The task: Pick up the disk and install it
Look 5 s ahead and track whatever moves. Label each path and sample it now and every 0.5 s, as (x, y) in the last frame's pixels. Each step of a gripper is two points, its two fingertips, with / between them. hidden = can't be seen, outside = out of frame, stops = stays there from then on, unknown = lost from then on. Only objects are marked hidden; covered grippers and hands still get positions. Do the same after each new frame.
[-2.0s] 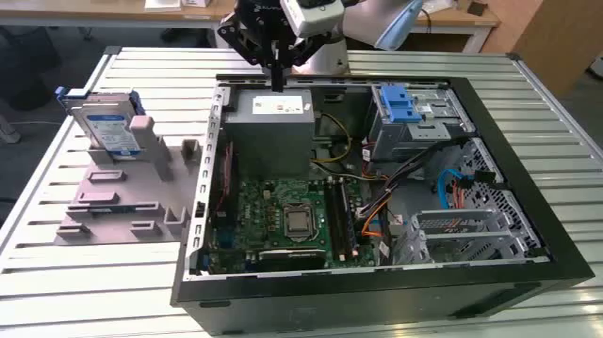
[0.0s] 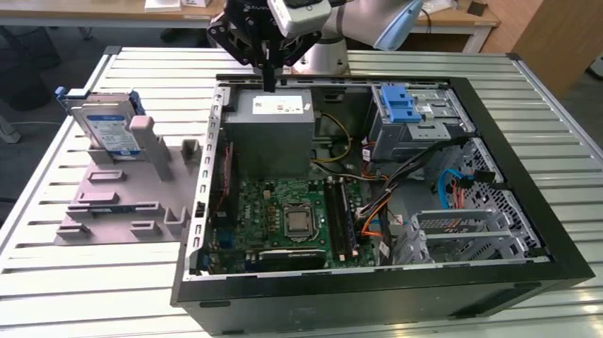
gripper: (273, 90)/(273, 90) (269, 90)/(268, 90) (263, 91)/(263, 91) (257, 91)/(257, 91) (251, 91)/(251, 91) (246, 91)/(246, 91) (241, 90)/(241, 90) (234, 90)/(233, 90) (228, 90)/(227, 90) (223, 90)/(222, 90) (218, 90)/(217, 90)

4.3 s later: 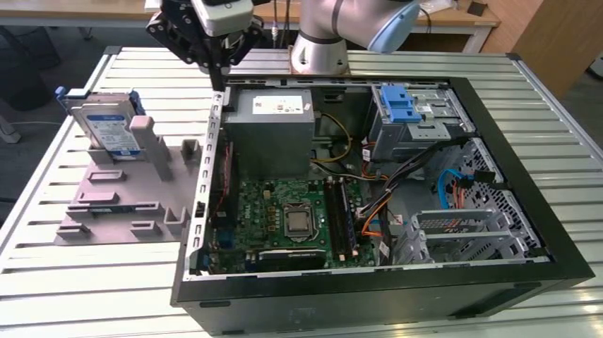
gripper: (225, 90)/(224, 90) (219, 90)/(219, 90) (215, 90)/(215, 90) (210, 90)/(210, 90) (206, 90)/(205, 90) (201, 90)/(200, 90) (195, 90)/(195, 90) (188, 90)/(188, 90) (181, 90)/(181, 90) (175, 89)/(174, 89) (166, 87)/(166, 87)

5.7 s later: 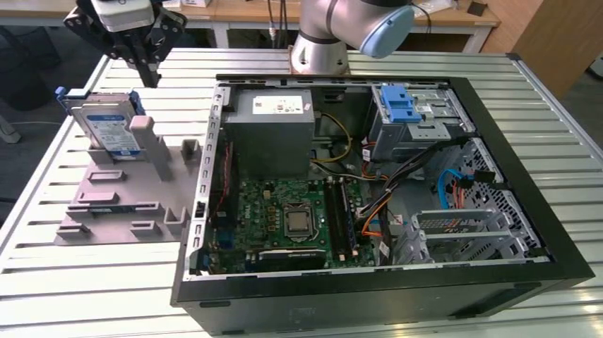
gripper: (157, 87)/(157, 87) (150, 86)/(150, 86) (143, 86)/(143, 86) (137, 86)/(136, 86) (130, 86)/(130, 86) (124, 85)/(123, 85) (116, 83)/(116, 83) (111, 81)/(111, 81) (105, 81)/(105, 81) (99, 80)/(98, 80) (92, 79)/(92, 79)

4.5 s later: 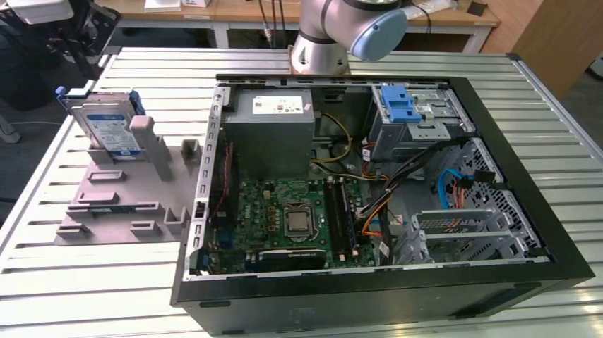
gripper: (99, 80)/(98, 80) (92, 79)/(92, 79) (87, 78)/(86, 78) (82, 79)/(81, 79) (76, 79)/(76, 79) (71, 79)/(71, 79) (67, 79)/(66, 79) stops

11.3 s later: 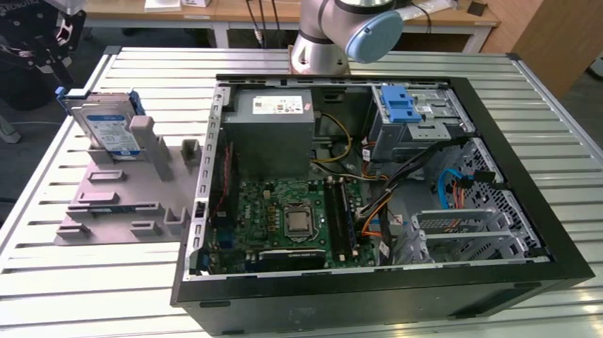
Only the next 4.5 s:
gripper: (71, 86)/(70, 86) (71, 87)/(70, 87) (71, 88)/(71, 88) (72, 89)/(71, 89) (72, 90)/(72, 91) (73, 92)/(72, 92) (74, 93)/(73, 93) (80, 87)/(76, 91) (84, 83)/(73, 96) (85, 84)/(74, 100)

